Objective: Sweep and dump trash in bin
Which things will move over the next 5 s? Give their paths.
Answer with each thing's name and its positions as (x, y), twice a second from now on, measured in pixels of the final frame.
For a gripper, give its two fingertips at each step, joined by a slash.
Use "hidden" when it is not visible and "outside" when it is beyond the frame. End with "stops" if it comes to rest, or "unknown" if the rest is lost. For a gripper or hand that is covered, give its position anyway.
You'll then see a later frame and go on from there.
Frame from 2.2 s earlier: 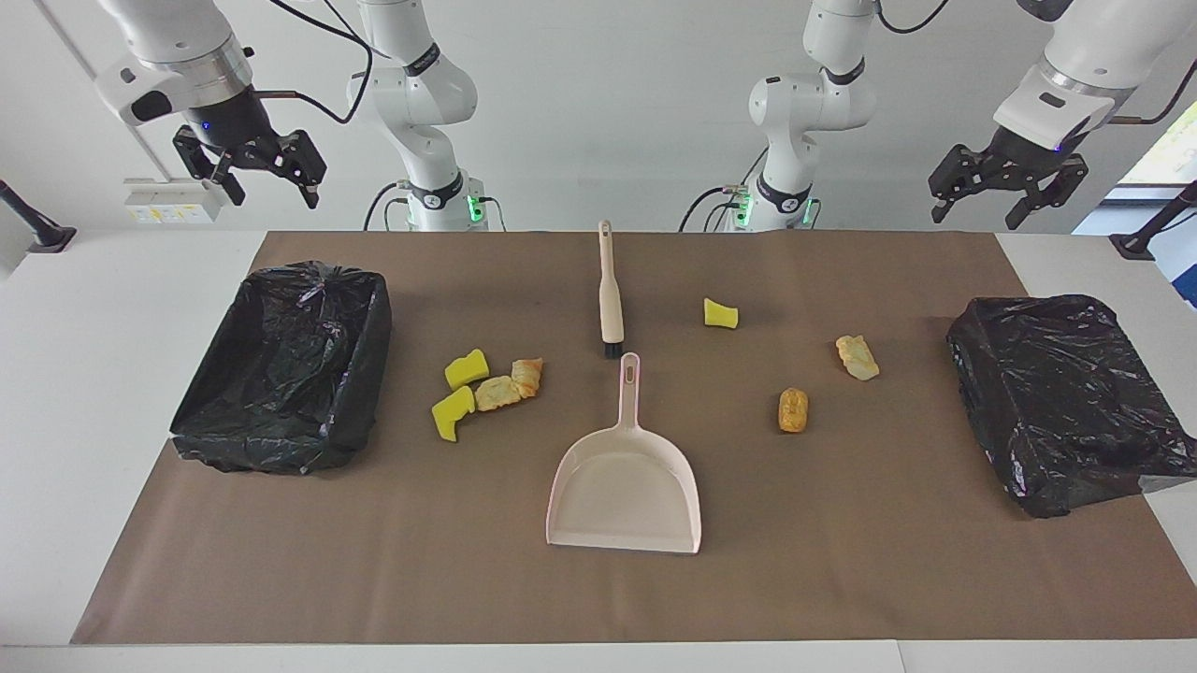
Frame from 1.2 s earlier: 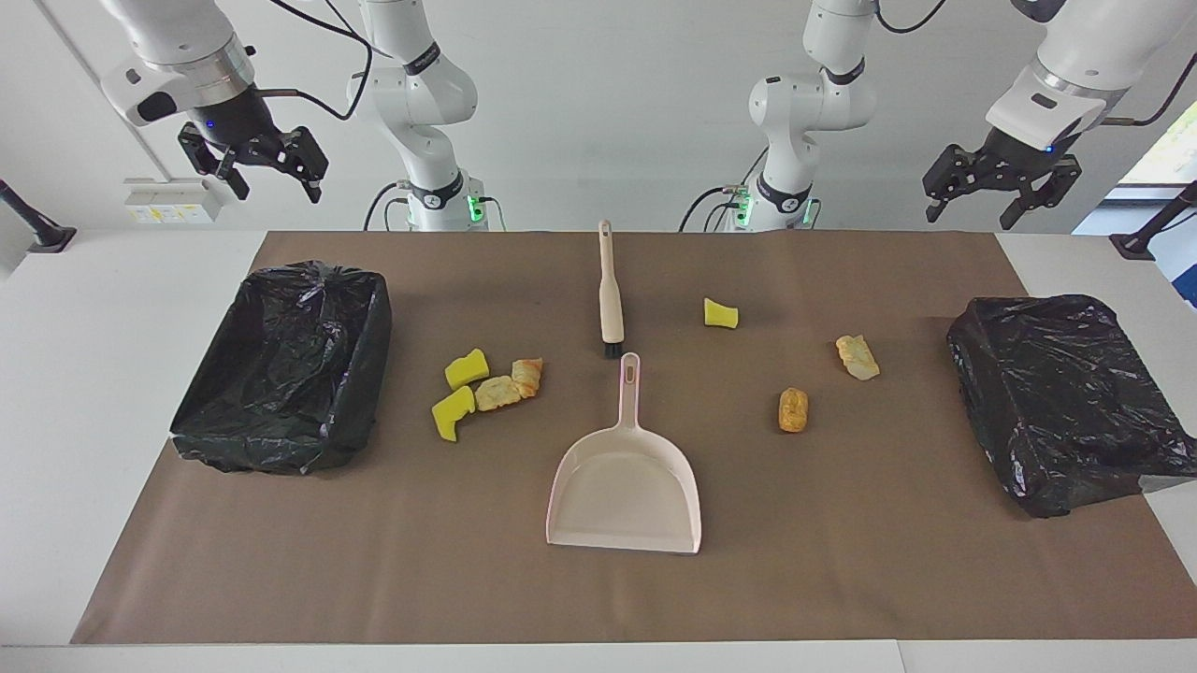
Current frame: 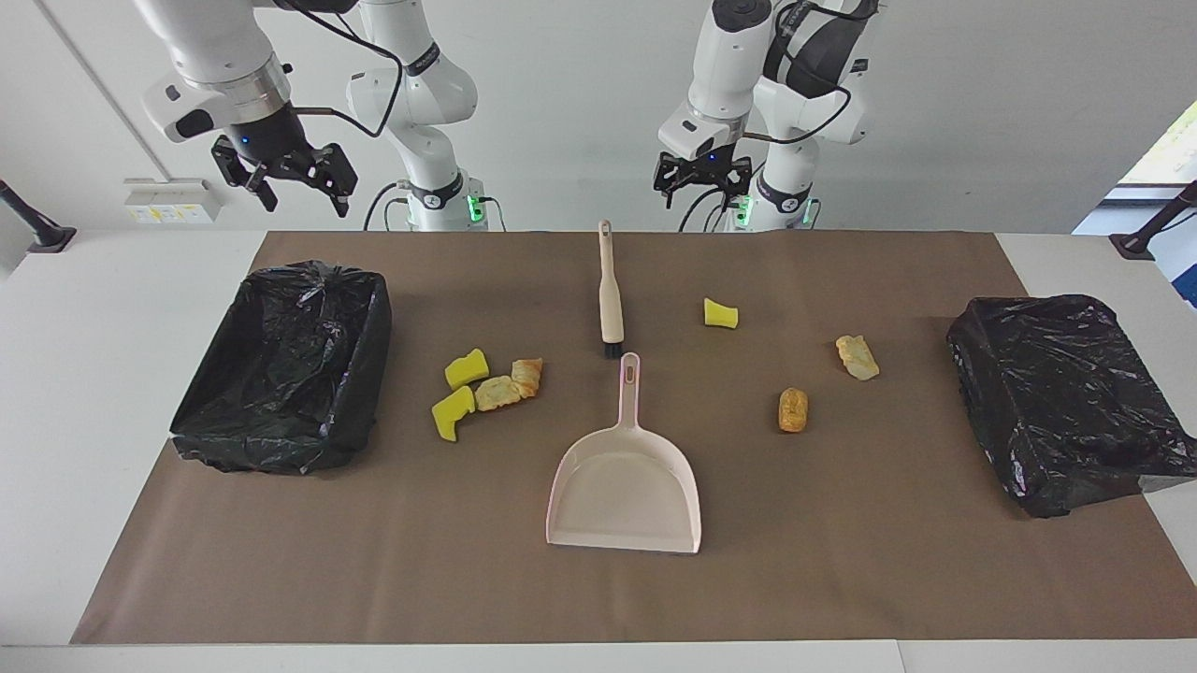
pink dustpan: (625, 479) (625, 479) (625, 479) (625, 479) (625, 479) (625, 479) (624, 479) (622, 474) (632, 440) (628, 377) (621, 359)
beige hand brush: (610, 295) (610, 295) (610, 295) (610, 295) (622, 285) (638, 276) (706, 297) (757, 336) (796, 342) (875, 322) (893, 327)
small yellow sponge piece: (720, 314) (720, 314) (720, 314) (720, 314) (720, 314) (720, 314) (733, 321) (787, 353) (803, 365) (800, 365) (791, 366)
robot's left gripper: (669, 206)/(719, 209) (599, 239)/(644, 241) (588, 255)/(628, 257) (601, 255)/(618, 256) (606, 254)/(618, 255) (640, 234)/(653, 234) (694, 242)/(706, 241) (755, 298)/(768, 299) (776, 283)/(789, 283) (867, 272)/(879, 268) (868, 286)/(879, 281)
robot's right gripper: (277, 209)/(342, 215) (348, 325)/(412, 332) (491, 382)/(549, 394) (581, 381)/(636, 389) (590, 388)/(644, 391) (594, 389)/(647, 392) (604, 394)/(636, 396) (609, 395)/(628, 395) (572, 355)/(590, 347) (545, 332)/(555, 318) (540, 329)/(546, 315)

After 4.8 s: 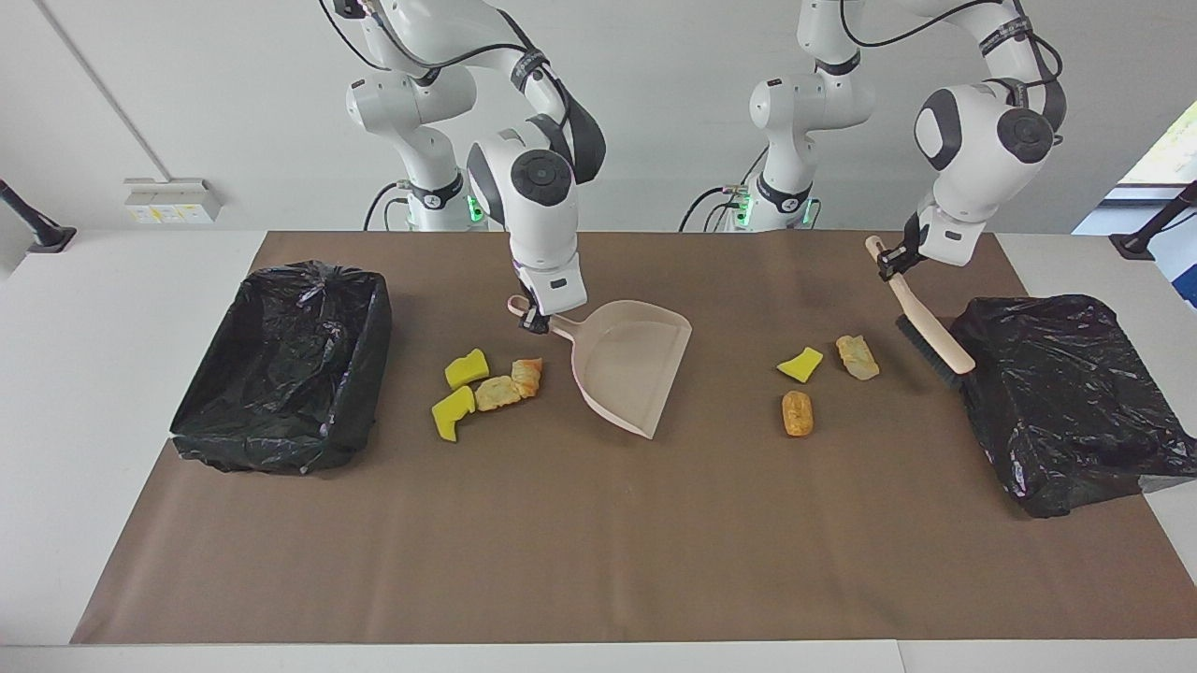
beige hand brush: (924, 316) (843, 346) (759, 346) (682, 331) (718, 342) (809, 391) (767, 394) (687, 359) (666, 317) (684, 273) (699, 242)
small yellow sponge piece: (800, 365) (776, 368) (709, 375) (635, 376) (630, 380) (630, 380) (626, 383) (625, 383) (600, 375) (598, 374) (586, 383)
pale bread chunk: (857, 357) (818, 363) (733, 354) (652, 338) (632, 338) (632, 339) (629, 342) (628, 342) (623, 339) (623, 338) (617, 347)
golden bread roll: (797, 413) (797, 413) (782, 417) (765, 421) (765, 421) (758, 420) (724, 414) (665, 398) (627, 379) (625, 378) (614, 387)
robot's left gripper: (885, 278)/(897, 273) (815, 304)/(827, 301) (732, 297)/(745, 297) (666, 277)/(679, 279) (709, 292)/(722, 292) (822, 341)/(836, 343) (789, 346)/(803, 349) (676, 303)/(689, 306) (672, 263)/(685, 265) (682, 218)/(695, 220) (683, 196)/(696, 194)

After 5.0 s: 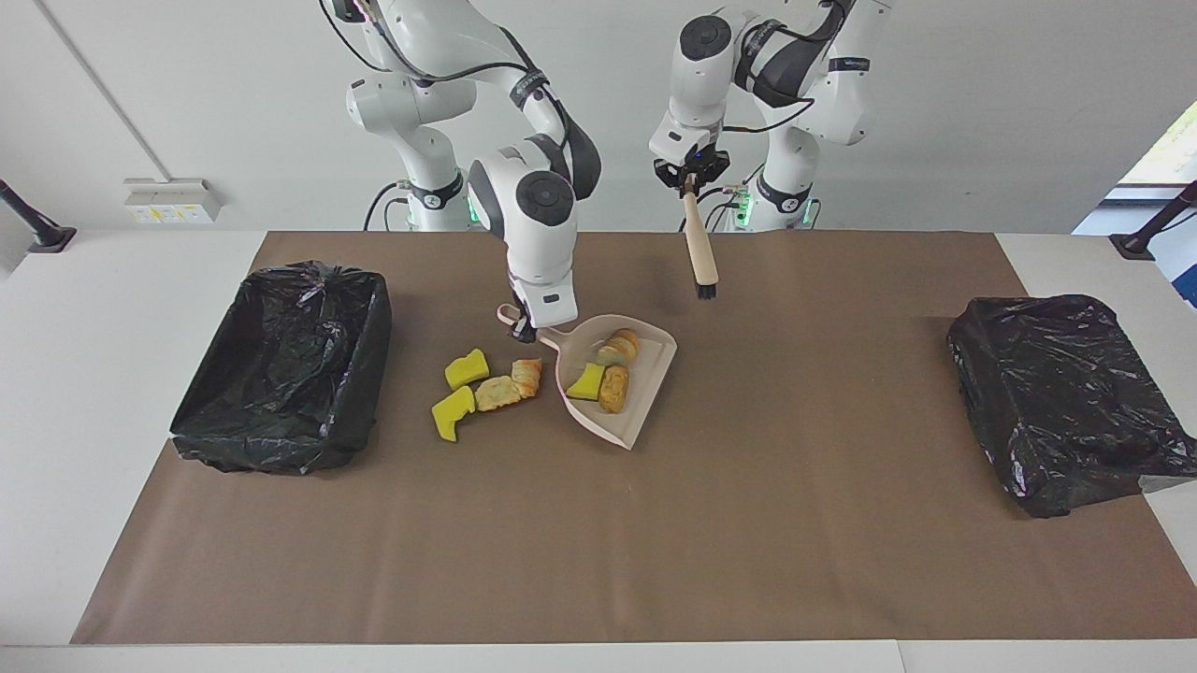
pink dustpan: (610, 374) (541, 368) (379, 336) (250, 308) (206, 308) (197, 314) (186, 311) (182, 307) (186, 276) (251, 296) (358, 329)
beige hand brush: (700, 241) (647, 232) (641, 243) stops
small yellow sponge piece: (585, 383) (511, 375) (349, 347) (220, 321) (181, 323) (191, 334) (218, 343) (245, 365) stops
pale bread chunk: (617, 348) (556, 340) (403, 306) (272, 284) (230, 286) (245, 295) (245, 297) (285, 320) stops
golden bread roll: (613, 387) (541, 381) (381, 349) (254, 323) (218, 324) (232, 334) (270, 350) (282, 365) stops
robot's left gripper: (681, 195)/(694, 194) (634, 195)/(645, 195) (628, 207)/(640, 206) (612, 222)/(654, 221) (653, 303)/(703, 299) (794, 291)/(854, 291) (881, 211)/(946, 213) (907, 219)/(975, 221) stops
robot's right gripper: (530, 339)/(539, 326) (458, 322)/(471, 309) (291, 292)/(305, 277) (138, 259)/(154, 245) (92, 264)/(107, 249) (87, 277)/(99, 261) (70, 276)/(81, 260) (65, 276)/(75, 259) (53, 202)/(70, 187) (188, 215)/(210, 207) (330, 231)/(352, 228)

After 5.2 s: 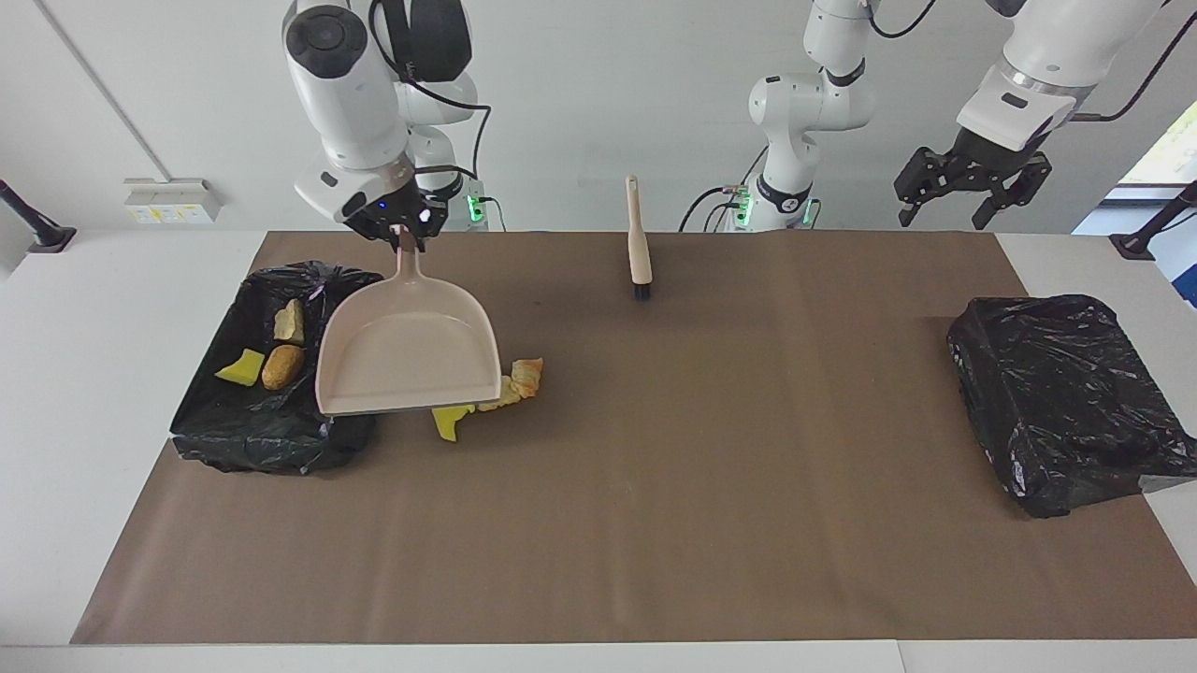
pink dustpan: (408, 344) (530, 385) (635, 410) (671, 420) stops
robot's left gripper: (908, 221)/(977, 223) (904, 220)/(972, 222) (903, 219)/(972, 221) (903, 219)/(972, 221) (907, 219)/(975, 221) (910, 222)/(978, 224) (844, 266)/(910, 270) (733, 317)/(792, 320) (649, 343)/(700, 347) (640, 348)/(689, 353) (645, 351)/(681, 354)
robot's right gripper: (397, 248)/(418, 247) (536, 299)/(555, 300) (640, 330)/(658, 330) (659, 340)/(676, 339) (655, 347)/(672, 347) (627, 339)/(677, 337) (598, 249)/(651, 246) (606, 197)/(653, 191) (606, 200)/(649, 196) (611, 208)/(652, 205) (622, 210)/(644, 209)

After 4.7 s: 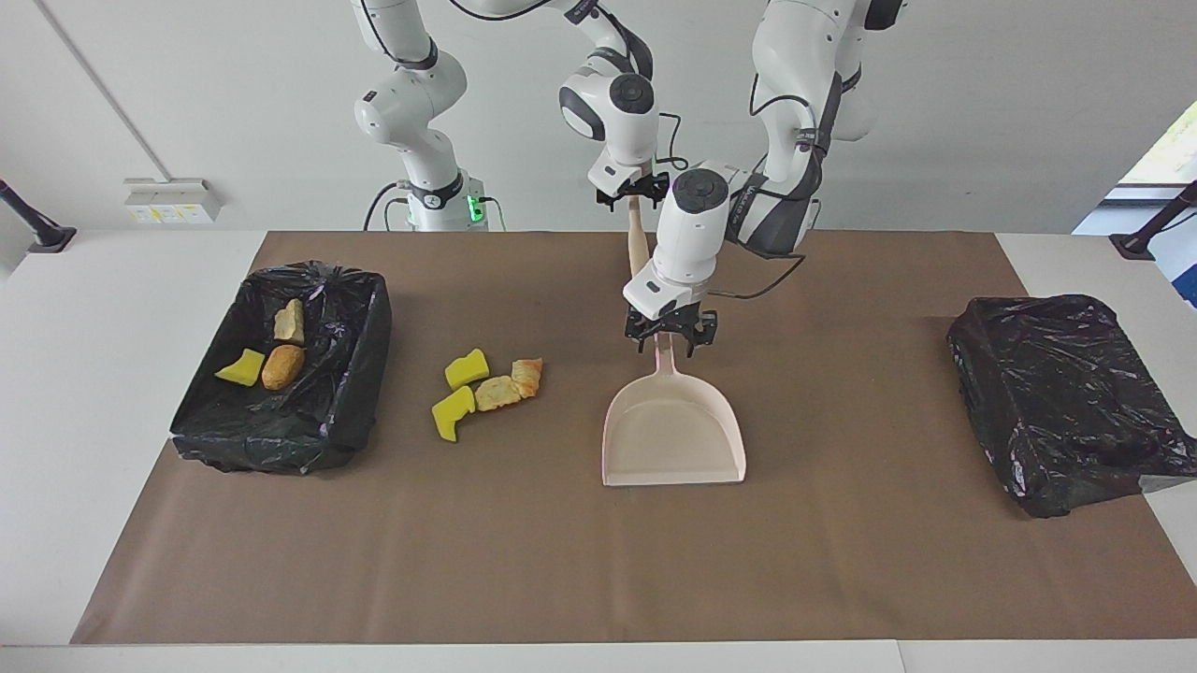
pink dustpan: (673, 424) (673, 424) (662, 426) (682, 410) (679, 394) (649, 382) (625, 371) stops
beige hand brush: (638, 241) (638, 241) (630, 239) (589, 233) (531, 268) (467, 344) (437, 381) (454, 376) (513, 359) (561, 343) (554, 330)
yellow sponge chunk: (468, 368) (468, 368) (468, 368) (468, 368) (468, 368) (468, 368) (468, 368) (487, 361) (538, 346) (582, 335) (586, 343)
yellow and green sponge piece: (453, 411) (453, 411) (453, 411) (453, 411) (453, 411) (453, 411) (455, 410) (476, 401) (531, 382) (582, 365) (582, 374)
pale bread slice: (497, 393) (497, 393) (497, 393) (497, 393) (497, 393) (497, 393) (497, 393) (510, 390) (551, 396) (582, 408) (584, 411)
crusty bread piece: (527, 376) (527, 376) (527, 376) (527, 376) (527, 376) (527, 376) (527, 376) (539, 377) (577, 370) (613, 358) (618, 360)
robot's left gripper: (641, 349)/(687, 354) (646, 351)/(679, 354) (657, 355)/(675, 357) (712, 341)/(729, 347) (734, 328)/(747, 341) (702, 335)/(711, 349) (682, 329)/(689, 343) stops
robot's right gripper: (614, 209)/(653, 206) (627, 210)/(639, 210) (621, 202)/(633, 202) (583, 182)/(595, 182) (520, 219)/(533, 220) (441, 303)/(455, 303) (411, 330)/(425, 330) (447, 322)/(460, 322) (510, 308)/(522, 307) (558, 292)/(570, 290) (550, 264)/(562, 260)

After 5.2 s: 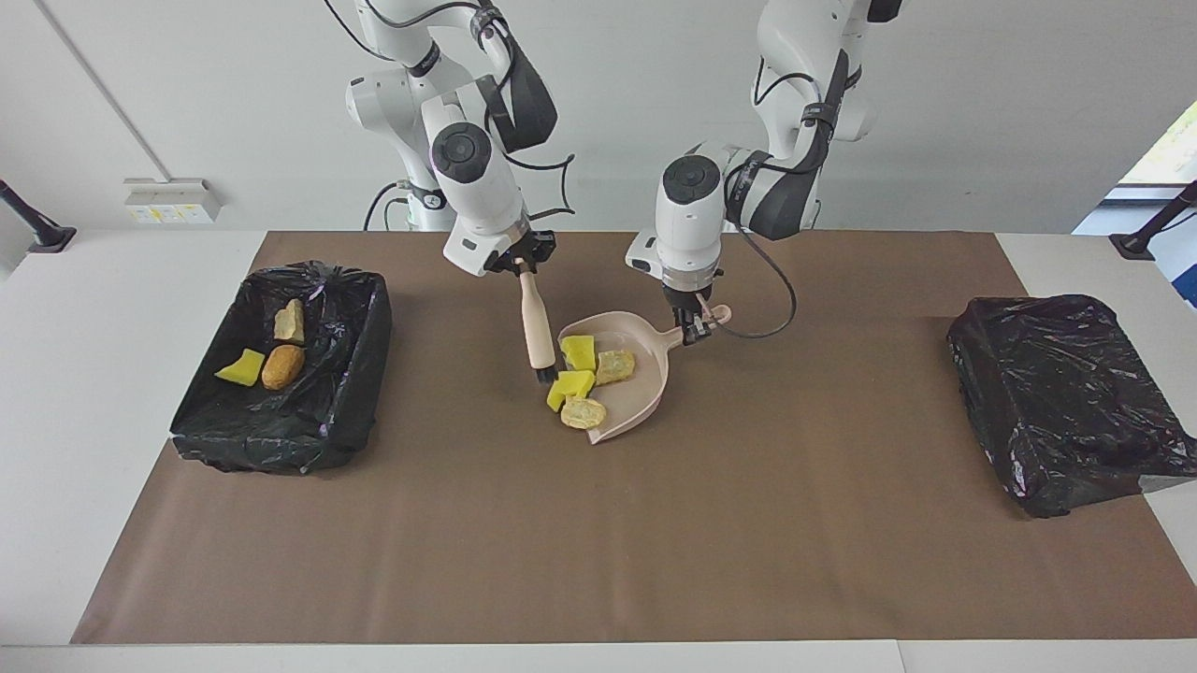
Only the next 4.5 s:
pink dustpan: (623, 368) (623, 368) (623, 368) (623, 369) (634, 377) (674, 364) (790, 349) (959, 353) (1082, 358) (1143, 351)
beige hand brush: (537, 323) (530, 372) (571, 362) (579, 340) (558, 326) (544, 294) (567, 272) (610, 274) (621, 283) (619, 288)
yellow sponge chunk: (578, 351) (578, 351) (597, 338) (610, 337) (623, 347) (662, 335) (773, 319) (926, 321) (1038, 328) (1061, 335)
yellow and green sponge piece: (569, 387) (569, 385) (593, 357) (610, 354) (608, 371) (646, 358) (762, 342) (926, 346) (1039, 355) (1051, 364)
pale bread slice: (584, 411) (584, 411) (608, 398) (625, 393) (638, 401) (677, 389) (799, 371) (974, 374) (1087, 382) (1105, 397)
crusty bread piece: (613, 366) (614, 366) (625, 366) (638, 369) (648, 376) (689, 364) (809, 346) (977, 346) (1093, 354) (1106, 364)
robot's left gripper: (682, 329)/(689, 343) (682, 330)/(689, 344) (682, 330)/(689, 344) (683, 331)/(690, 344) (691, 337)/(698, 351) (727, 336)/(734, 350) (867, 302)/(876, 316) (1036, 297)/(1054, 310) (1195, 307)/outside outside
robot's right gripper: (517, 275)/(530, 272) (505, 328)/(518, 325) (548, 316)/(561, 311) (554, 294)/(566, 290) (540, 276)/(554, 274) (529, 239)/(543, 238) (564, 222)/(578, 222) (610, 226)/(623, 226) (612, 237)/(624, 237) (611, 245)/(622, 245)

